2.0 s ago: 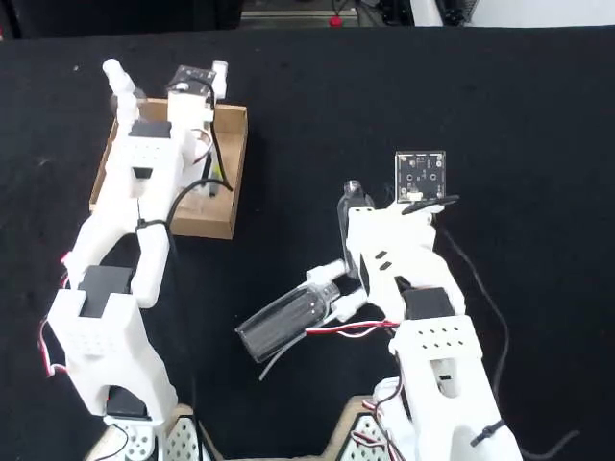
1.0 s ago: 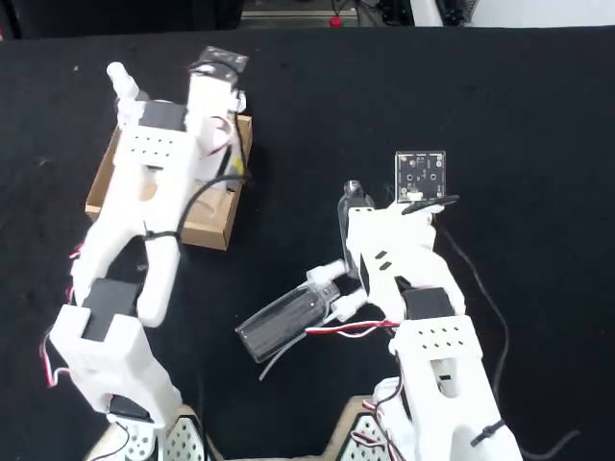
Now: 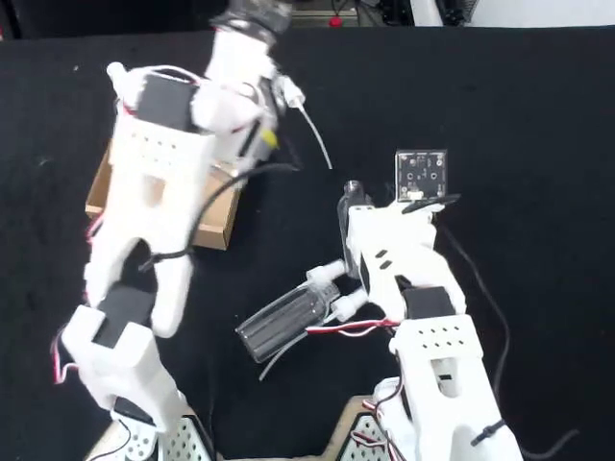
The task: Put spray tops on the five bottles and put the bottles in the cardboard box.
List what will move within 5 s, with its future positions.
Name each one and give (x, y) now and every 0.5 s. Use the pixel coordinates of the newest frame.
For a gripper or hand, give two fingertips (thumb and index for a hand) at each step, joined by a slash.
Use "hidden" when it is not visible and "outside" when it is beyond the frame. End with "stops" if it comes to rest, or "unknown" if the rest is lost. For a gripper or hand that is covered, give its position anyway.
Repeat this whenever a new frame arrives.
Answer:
clear plastic bottle: (252, 123) (123, 117) (34, 213) (70, 219) (77, 228) (79, 229) (82, 230) stops
left gripper: (234, 125)/(277, 142) (99, 145)/(148, 148) (16, 223)/(61, 216) (52, 225)/(97, 222) (60, 234)/(104, 230) (62, 236)/(107, 230) (65, 237)/(110, 231) stops
right gripper: (368, 195)/(389, 188) (364, 148)/(400, 146) (338, 146)/(377, 142) (333, 147)/(373, 140) (325, 154)/(362, 141) (323, 155)/(361, 144) (320, 156)/(359, 147) (318, 157)/(357, 150) (317, 157)/(357, 150) (316, 151)/(356, 144) (332, 118)/(372, 113)

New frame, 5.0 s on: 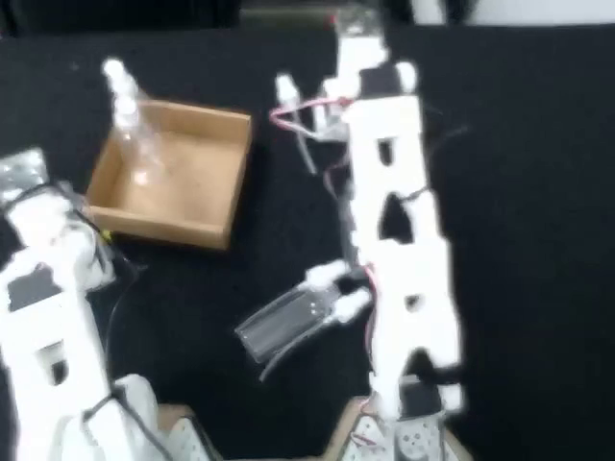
clear plastic bottle: (85, 231) (59, 241) (33, 250) (68, 285) (72, 289) stops
left gripper: (67, 238)/(112, 232) (43, 251)/(88, 238) (19, 263)/(64, 244) (45, 285)/(91, 271) (34, 274)/(77, 255) (135, 190)/(197, 192) (220, 170)/(274, 179) (276, 159)/(330, 170) (285, 160)/(346, 163) (290, 164)/(346, 161) (294, 170)/(342, 169)
right gripper: (332, 118)/(372, 113) (352, 124)/(393, 119) (373, 130)/(413, 125) (368, 156)/(408, 151) (367, 166)/(408, 161) (437, 160)/(479, 164) (461, 175)/(501, 182) (479, 188)/(518, 198) (485, 201)/(524, 211) (490, 212)/(528, 222) (499, 218)/(537, 229)

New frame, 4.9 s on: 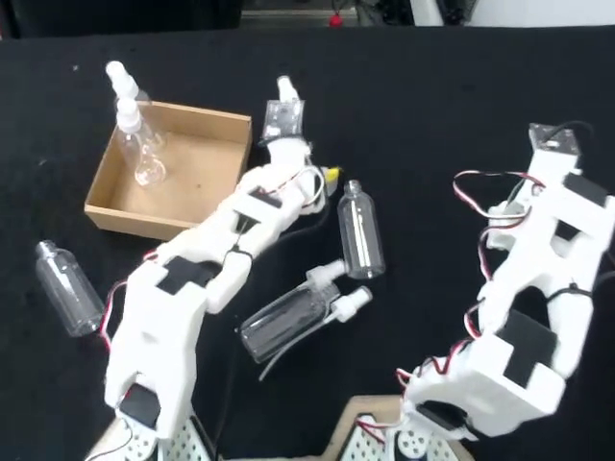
white spray top with tube: (297, 118) (297, 118) (297, 118) (304, 118) (316, 117) (326, 117) stops
left gripper: (294, 170)/(341, 170) (295, 168)/(343, 165) (296, 165)/(346, 160) (306, 173)/(351, 171) (320, 189)/(357, 194) (329, 196)/(362, 205) (316, 175)/(364, 170) (305, 158)/(363, 141) (306, 162)/(356, 145) (309, 164)/(355, 151) (311, 162)/(352, 149)
right gripper: (499, 218)/(537, 229) (499, 218)/(537, 229) (499, 218)/(537, 229) (498, 220)/(536, 230) (496, 223)/(535, 234) (495, 226)/(533, 236) (495, 226)/(533, 236) (495, 227)/(534, 238) (496, 231)/(534, 242) stops

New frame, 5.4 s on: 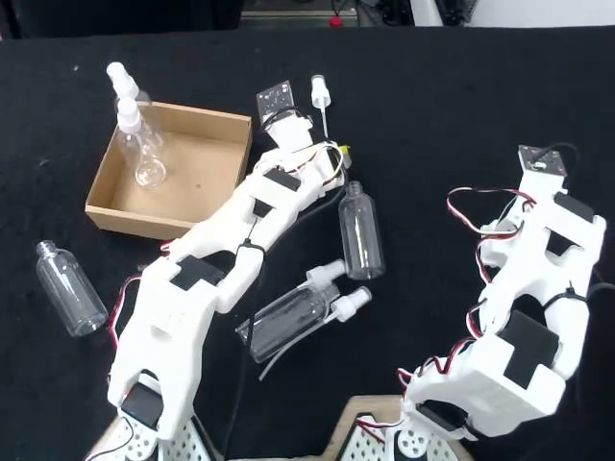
white spray top with tube: (325, 117) (325, 117) (324, 117) (323, 117) (321, 117) (316, 117) hidden hidden (401, 159) stops
clear plastic bottle: (360, 231) (360, 231) (360, 231) (360, 231) (360, 231) (361, 235) (365, 248) stops
white spray top with tube: (322, 324) (322, 324) (322, 324) (322, 324) (322, 324) (323, 327) (328, 340) (327, 337) hidden (327, 337) (327, 337)
left gripper: (312, 160)/(350, 147) (319, 161)/(352, 153) (323, 162)/(350, 156) (325, 162)/(347, 158) (327, 162)/(343, 159) (336, 166)/(345, 164) (369, 180)/(378, 180) (398, 186)/(407, 189) (430, 221)/(440, 226) (379, 225)/(420, 247) (182, 196)/(237, 203)
right gripper: (493, 234)/(531, 245) (493, 234)/(531, 245) (493, 235)/(531, 245) (492, 235)/(531, 246) (492, 236)/(531, 247) (492, 237)/(530, 248) (492, 237)/(530, 248) (506, 239)/(543, 251) (576, 247)/(607, 266) (525, 197)/(563, 208) (457, 146)/(499, 148)

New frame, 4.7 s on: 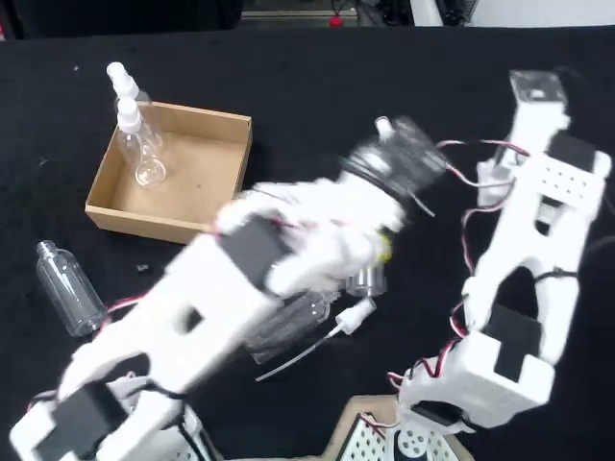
clear plastic bottle: (72, 289) (72, 289) (72, 289) (72, 289) (70, 291) (69, 291) (69, 291) (69, 291) (68, 290) (60, 286) (52, 282)
left gripper: (346, 226)/(390, 252) (73, 176)/(135, 170) (31, 252)/(77, 238) (32, 273)/(72, 258) (43, 285)/(92, 269) (45, 287)/(101, 269) (45, 287)/(102, 269) (45, 287)/(102, 269) (43, 285)/(99, 267) (33, 273)/(84, 256) (23, 262)/(69, 246)
right gripper: (490, 168)/(531, 175) (435, 131)/(478, 131) (413, 127)/(454, 121) (391, 131)/(432, 120) (383, 134)/(420, 121) (379, 138)/(400, 128) (385, 138)/(403, 130) (399, 133)/(417, 126) (430, 115)/(448, 111) (436, 102)/(456, 99) (443, 88)/(463, 87)
human hand: outside outside outside (447, 459)/(423, 459) (416, 459)/(389, 446) (405, 459)/(375, 437) (449, 459)/(421, 448) (495, 459)/(468, 459) outside outside outside

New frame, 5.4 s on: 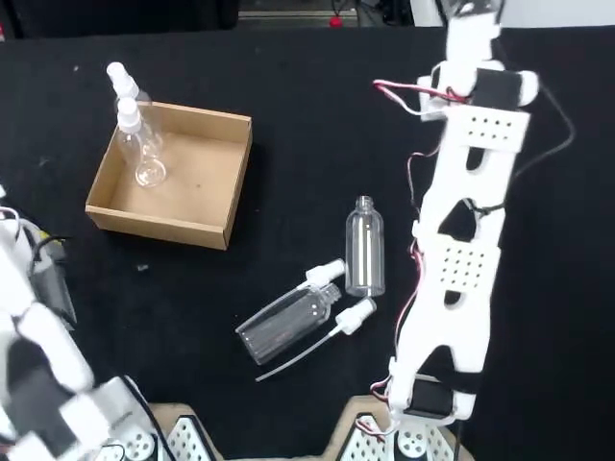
clear plastic bottle: (45, 279) (100, 227) (156, 175) (195, 194) (231, 210) (254, 213) stops
white spray top with tube: hidden hidden (482, 106) (376, 80) (284, 58) (248, 48) (255, 47) (266, 46) (284, 46) (273, 60) (268, 77)
left gripper: (14, 253)/(58, 237) (70, 195)/(124, 188) (125, 137)/(190, 139) (167, 154)/(232, 168) (205, 169)/(271, 192) (229, 171)/(294, 203) stops
right gripper: (448, 77)/(469, 77) (468, 54)/(500, 55) (488, 31)/(531, 34) (369, 14)/(416, 15) (265, 0)/(316, 0) (223, 0)/(274, 0) (234, 0)/(287, 0) (248, 0)/(302, 0) (268, 0)/(320, 0) (258, 0)/(310, 0) (252, 0)/(304, 0)

